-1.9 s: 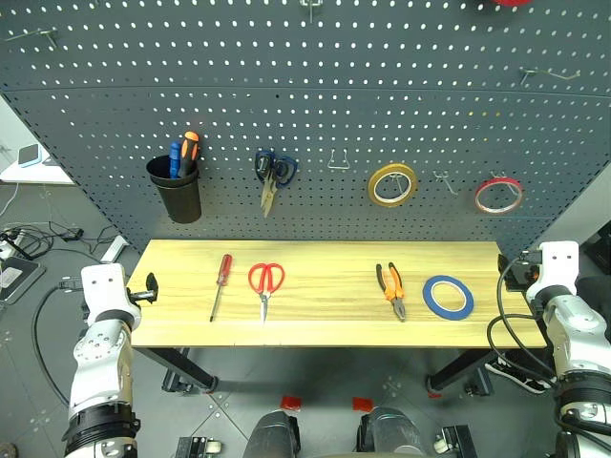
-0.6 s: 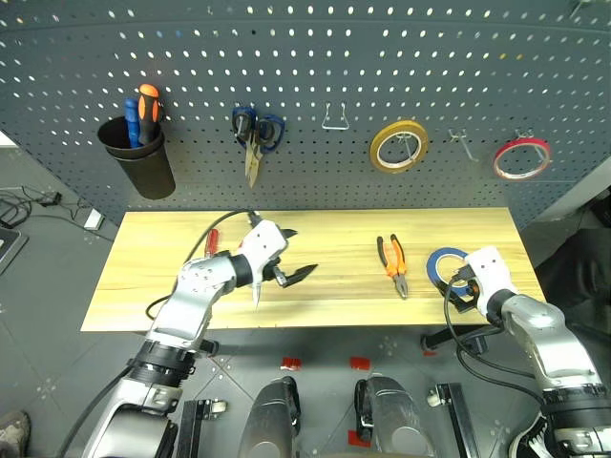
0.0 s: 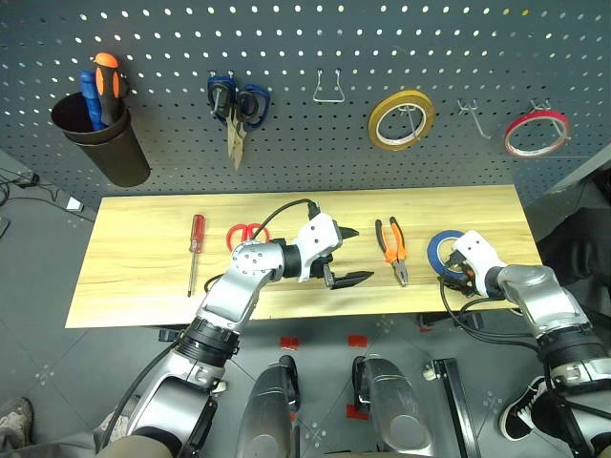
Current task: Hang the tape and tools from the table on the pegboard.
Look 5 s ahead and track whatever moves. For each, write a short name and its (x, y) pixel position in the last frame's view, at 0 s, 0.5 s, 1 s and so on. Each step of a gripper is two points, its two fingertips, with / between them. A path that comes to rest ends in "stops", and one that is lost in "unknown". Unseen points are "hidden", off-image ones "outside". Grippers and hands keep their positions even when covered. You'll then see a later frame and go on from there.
blue tape roll: (451, 254) (479, 214) (500, 156) (482, 132) (467, 135) (465, 135) (463, 135) (452, 132) (458, 134) (467, 135) (472, 135)
orange and black pliers: (392, 249) (392, 249) (394, 250) (393, 250) (391, 248) (391, 248) (391, 248) (377, 195) (332, 47) (319, 29) (332, 48)
left gripper: (374, 273)/(360, 233) (392, 234)/(369, 193) (412, 203)/(383, 159) (393, 210)/(365, 168) (312, 257)/(299, 219) (308, 257)/(295, 219) (304, 256)/(292, 219) (293, 224)/(263, 193) (295, 183)/(254, 156) (303, 171)/(259, 149) (304, 180)/(260, 161)
right gripper: (443, 277)/(455, 265) (456, 242)/(468, 231) (462, 189)/(475, 178) (439, 183)/(460, 170) (394, 261)/(424, 252) (390, 256)/(413, 250) (387, 250)/(402, 248) (369, 202)/(384, 199) (320, 55)/(336, 50) (306, 45)/(325, 39) (313, 64)/(343, 51)

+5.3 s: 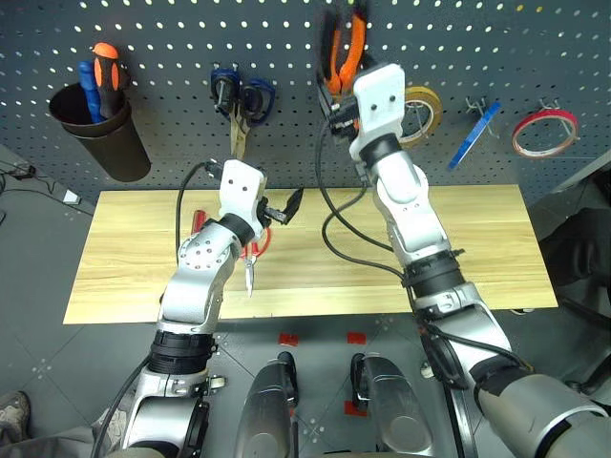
red-handled scissors: (249, 250) (249, 249) (247, 250) (245, 250) (243, 250) (238, 212) (230, 163) (228, 137) (228, 132) (226, 128) (225, 122)
left gripper: (304, 187)/(260, 171) (284, 236)/(241, 228) (267, 268)/(226, 267) (256, 270)/(230, 269) (245, 271)/(234, 271) (236, 236)/(227, 235) (225, 189)/(216, 188) (223, 164)/(215, 162) (237, 202)/(211, 197) (232, 242)/(187, 236) (206, 236)/(164, 235)
right gripper: (318, 74)/(356, 55) (313, 177)/(351, 148) (303, 250)/(329, 216) (303, 262)/(327, 228) (304, 275)/(326, 239) (315, 244)/(345, 205) (329, 206)/(369, 162) (329, 179)/(372, 128) (324, 206)/(360, 160) (301, 244)/(330, 204) (268, 254)/(297, 215)

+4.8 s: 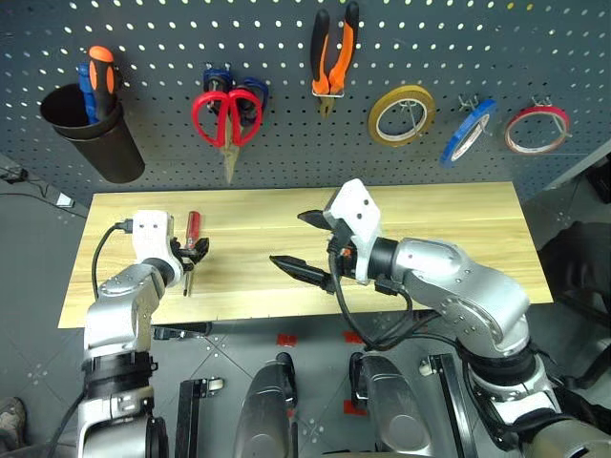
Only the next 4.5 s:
blue tape roll: (468, 133) (476, 120) (471, 120) (469, 128) (462, 144) (452, 153) (448, 154) (439, 158) (433, 167) (431, 174)
orange and black pliers: (333, 58) (332, 42) (329, 45) (332, 53) (336, 77) (331, 88) (329, 91) (325, 99) (324, 112) (325, 121)
red-handled scissors: (227, 128) (221, 114) (218, 116) (224, 123) (236, 137) (238, 144) (238, 145) (238, 151) (242, 160) (247, 167)
red-handled screwdriver: (190, 249) (185, 242) (186, 249) (184, 222) (146, 107) (99, 52) (106, 104) (126, 125) (143, 140) (153, 147)
left gripper: (207, 239)/(163, 239) (203, 232)/(166, 231) (197, 235)/(183, 232) (199, 209)/(182, 202) (162, 96)/(136, 85) (105, 16)/(76, 7) (106, 50)/(57, 40) (186, 126)/(133, 111) (219, 200)/(171, 193) (207, 226)/(162, 224)
right gripper: (269, 258)/(297, 216) (266, 249)/(296, 214) (274, 241)/(303, 202) (296, 213)/(331, 165) (294, 186)/(332, 136) (285, 176)/(322, 121) (279, 188)/(315, 135) (302, 193)/(337, 150) (334, 215)/(370, 186) (363, 250)/(397, 233)

